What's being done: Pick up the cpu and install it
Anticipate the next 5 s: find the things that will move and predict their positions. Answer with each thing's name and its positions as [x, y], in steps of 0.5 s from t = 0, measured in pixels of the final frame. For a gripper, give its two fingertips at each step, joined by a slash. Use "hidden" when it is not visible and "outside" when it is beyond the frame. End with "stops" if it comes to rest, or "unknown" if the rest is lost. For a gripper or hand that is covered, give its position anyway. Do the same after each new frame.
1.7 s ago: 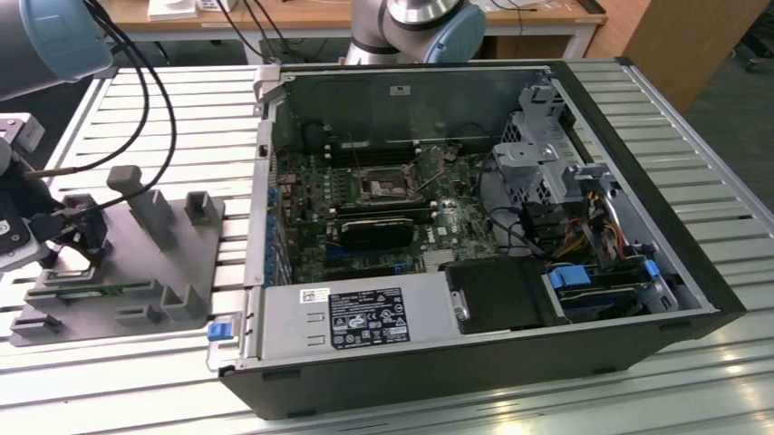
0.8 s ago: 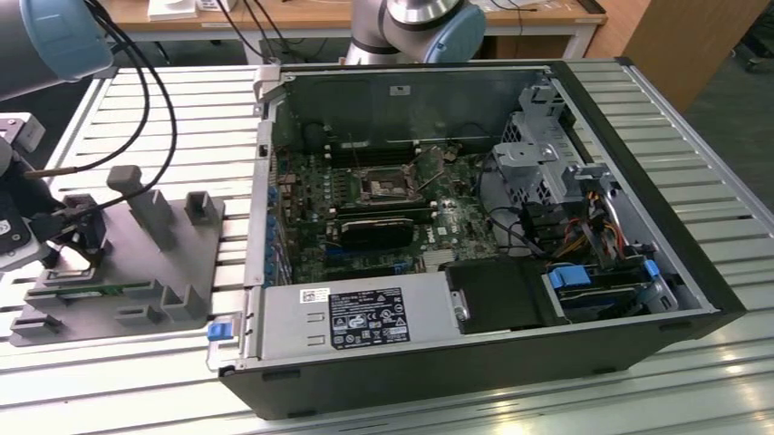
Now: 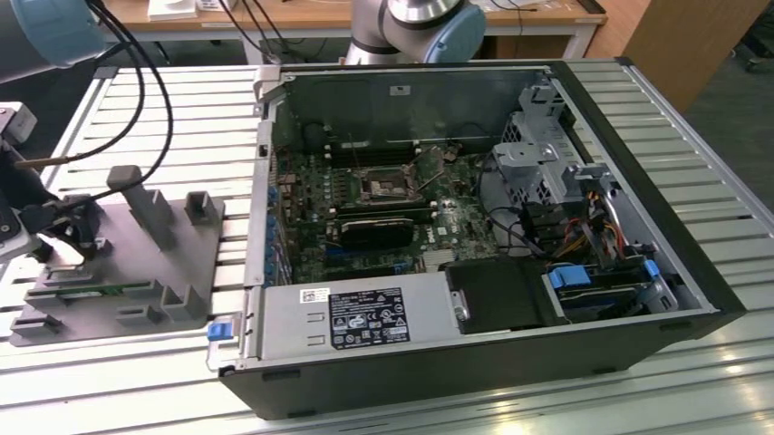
silver CPU chip: [65, 255] [62, 252] [59, 249] [57, 247] [55, 245] [53, 242] [50, 239] [44, 234] [38, 228] [30, 222] [20, 212]
gripper: [101, 267]/[65, 270] [98, 264]/[61, 267] [96, 263]/[60, 266] [94, 260]/[57, 263] [92, 258]/[54, 261] [89, 256]/[52, 259] [87, 254]/[49, 257] [83, 250]/[45, 253] [78, 245]/[38, 248] [73, 240]/[33, 243] [65, 232]/[24, 235]

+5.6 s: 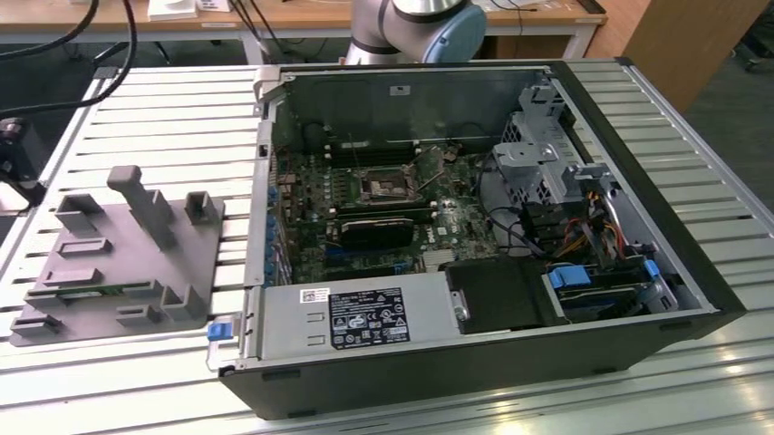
silver CPU chip: [8, 199] [3, 187] [0, 179] hidden hidden hidden hidden hidden hidden [0, 124] [2, 124]
gripper: [55, 222]/[12, 224] [42, 209]/outside [32, 200]/outside [23, 191]/outside [12, 181]/outside outside outside outside [6, 151]/outside [23, 150]/outside [40, 149]/outside

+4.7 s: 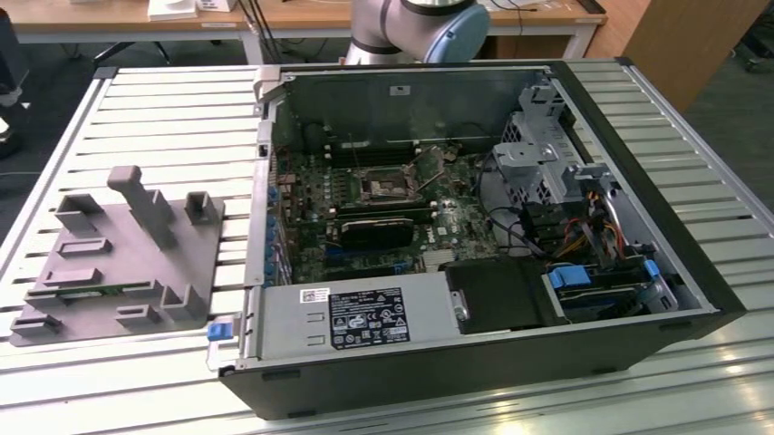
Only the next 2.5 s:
silver CPU chip: [0, 124] [4, 123] [7, 122] [15, 122] [23, 122] [30, 122]
gripper: [30, 149]/outside [44, 149]/outside [53, 148]/[1, 150] [61, 147]/[10, 150] [69, 147]/[17, 149] [76, 147]/[25, 149]

